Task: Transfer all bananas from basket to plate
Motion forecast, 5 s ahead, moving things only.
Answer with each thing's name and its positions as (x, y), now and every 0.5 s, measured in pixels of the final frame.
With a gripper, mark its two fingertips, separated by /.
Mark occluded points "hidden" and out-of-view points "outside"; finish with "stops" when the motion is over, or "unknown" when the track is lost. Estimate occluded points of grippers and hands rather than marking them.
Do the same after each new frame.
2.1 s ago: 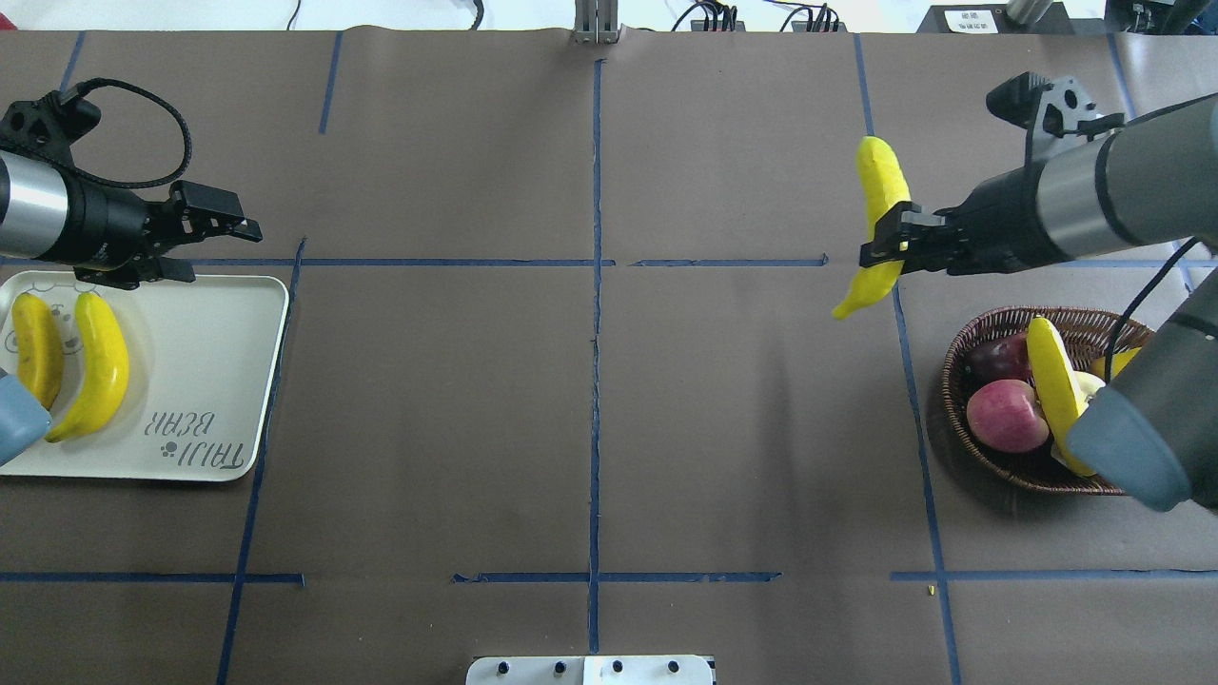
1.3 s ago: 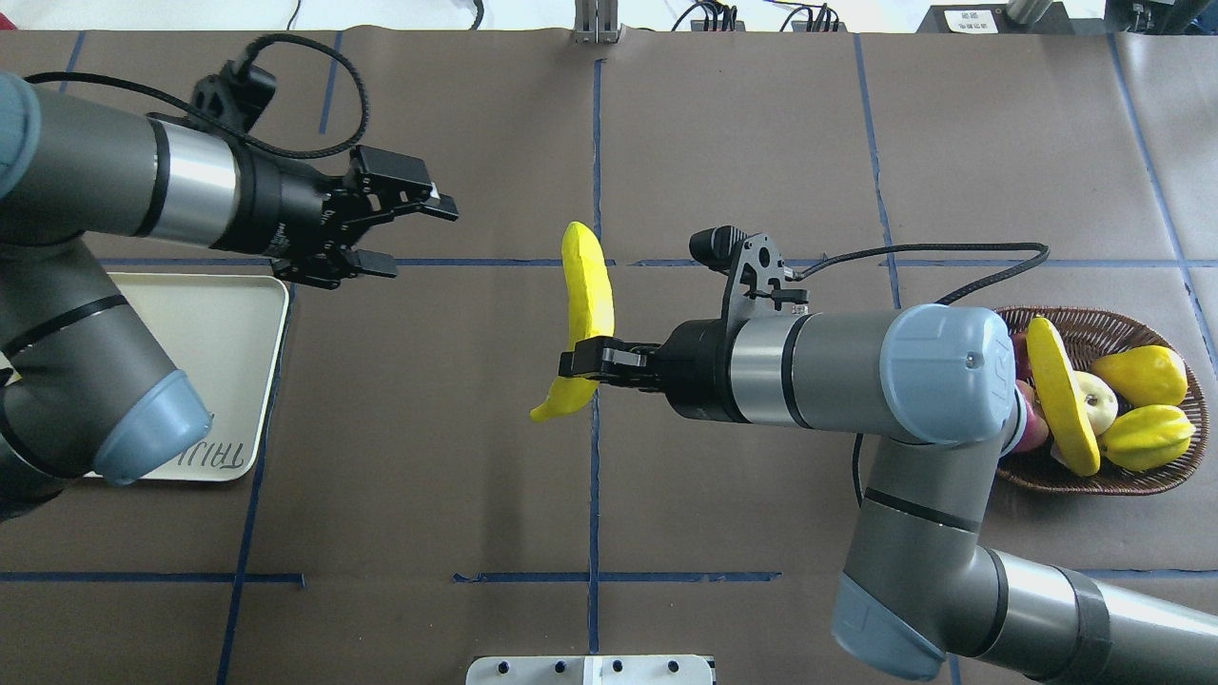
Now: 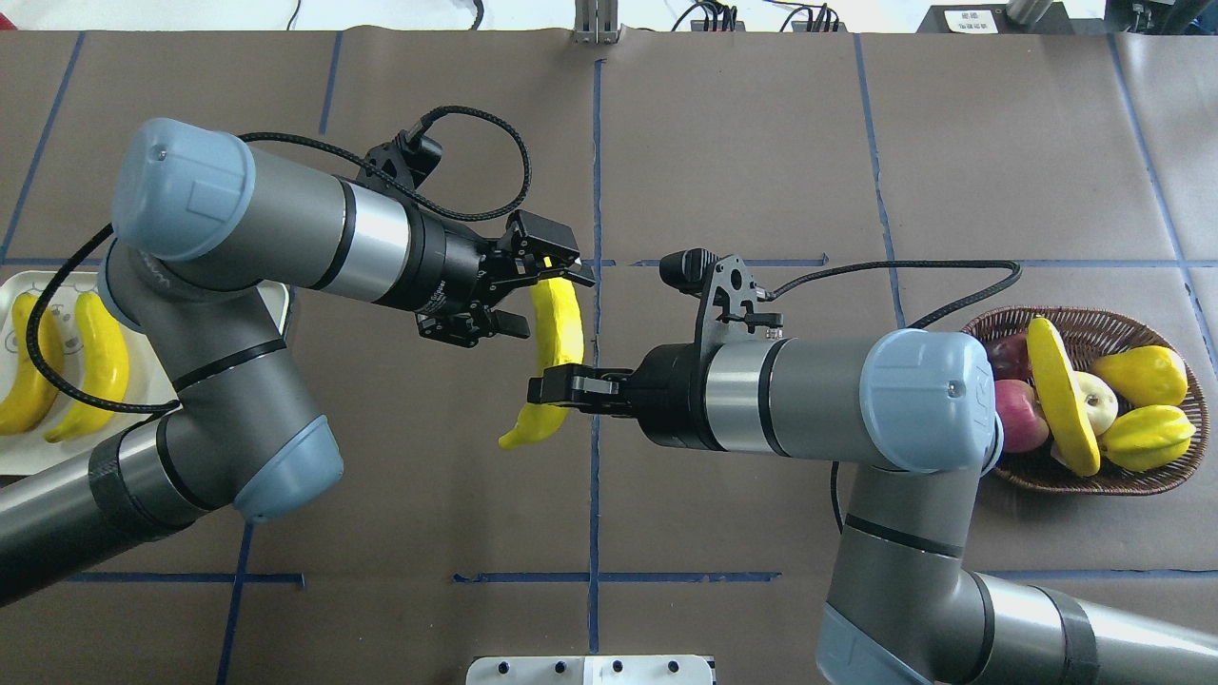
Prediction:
yellow banana: (552, 360) (541, 351) (529, 343) (434, 318) (252, 324) (163, 345) (158, 353) (152, 361) stops
robot's left gripper: (527, 326)/(587, 279) (551, 323)/(583, 299) (547, 303)/(568, 286) (459, 275)/(478, 258) (252, 287)/(273, 275) (137, 324)/(161, 316) (114, 331)/(155, 317) (109, 329)/(178, 306) (138, 322)/(206, 299) stops
robot's right gripper: (531, 390)/(559, 395) (528, 391)/(559, 396) (516, 386)/(584, 398) (583, 342)/(658, 360) (674, 314)/(754, 319) (709, 288)/(790, 291) (721, 267)/(802, 273) (791, 250)/(872, 258) (954, 310)/(1036, 302) (1035, 369)/(1119, 348) (1049, 420)/(1127, 385)

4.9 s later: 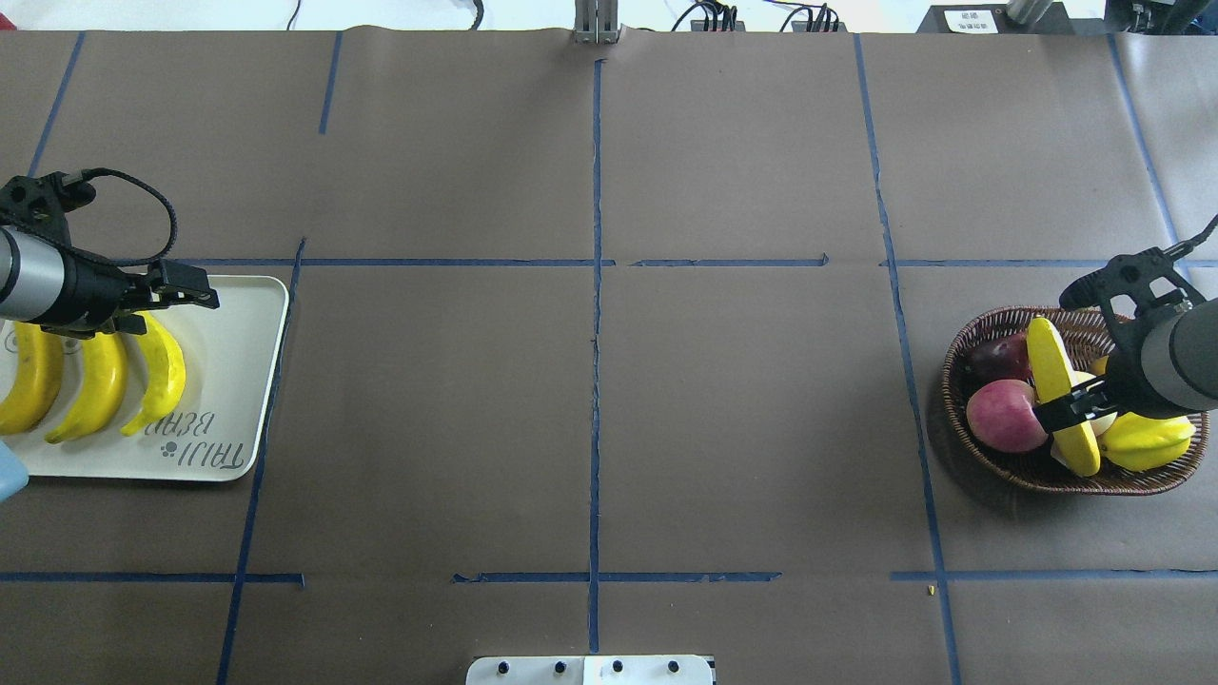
yellow banana: (1058, 394) (1058, 394) (1058, 394) (1058, 393) (1055, 388) (1042, 359) (1029, 329) (1015, 306) (777, 290) (640, 352) (602, 379)
robot's left gripper: (143, 324)/(211, 301) (144, 326)/(212, 303) (146, 325)/(214, 302) (149, 324)/(216, 301) (148, 324)/(216, 301) (147, 326)/(215, 303) (152, 324)/(220, 301) (176, 319)/(242, 294) (279, 294)/(337, 254) (385, 272)/(435, 216) (497, 324)/(553, 269)
robot's right gripper: (1049, 412)/(1128, 379) (1044, 444)/(1116, 404) (1042, 453)/(1112, 413) (1049, 456)/(1119, 417) (1056, 453)/(1109, 423) (1065, 439)/(1096, 422) (1065, 412)/(1099, 396) (948, 340)/(981, 333) (721, 314)/(751, 323) (580, 415)/(608, 418) (534, 451)/(564, 449)

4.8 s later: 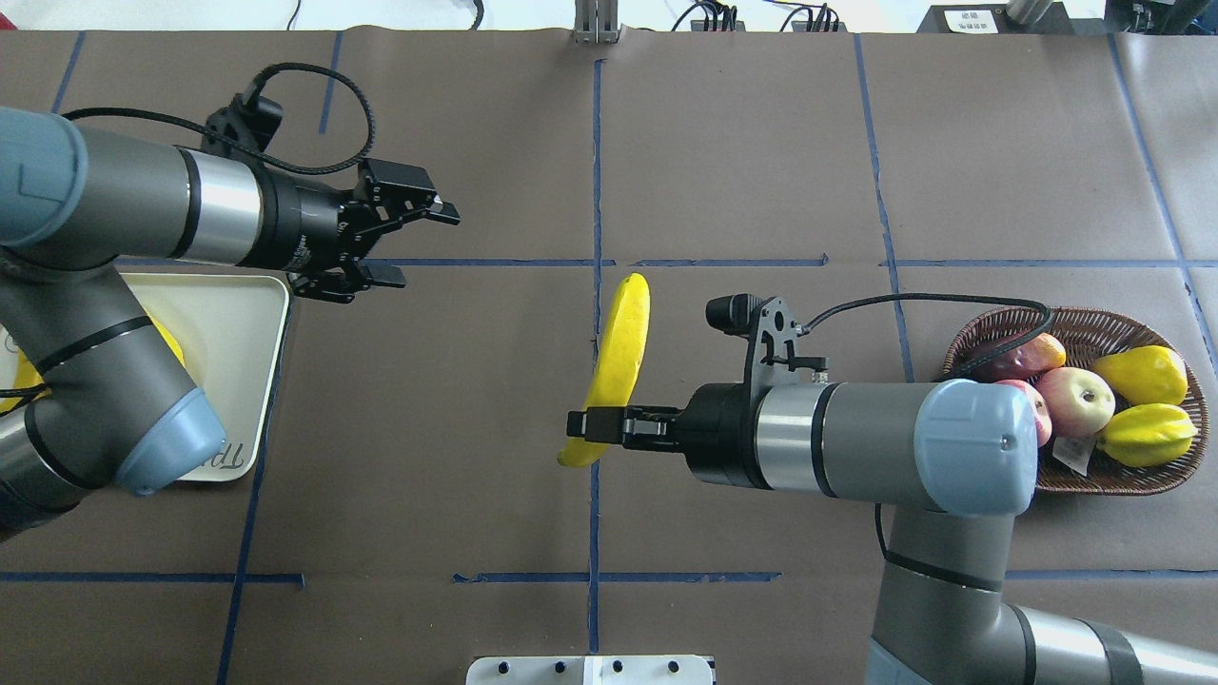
yellow banana: (613, 371) (589, 388) (573, 400) (575, 400) (563, 386) (518, 341) (348, 310) (236, 354) (213, 378) (215, 388) (215, 388)
robot's left gripper: (451, 295)/(504, 238) (528, 347)/(587, 294) (556, 380)/(616, 331) (581, 374)/(611, 351) (580, 360)/(601, 343) (530, 302)/(549, 284) (350, 262)/(368, 246) (217, 321)/(238, 311) (200, 357)/(225, 348) (149, 350)/(222, 334) outside/(71, 272)
robot's right gripper: (544, 444)/(574, 443) (532, 453)/(562, 451) (531, 453)/(561, 451) (527, 453)/(558, 451) (513, 449)/(577, 445) (540, 433)/(608, 431) (651, 341)/(725, 352) (781, 270)/(860, 269) (890, 221)/(971, 208) (988, 181)/(1069, 166) (1160, 184)/outside

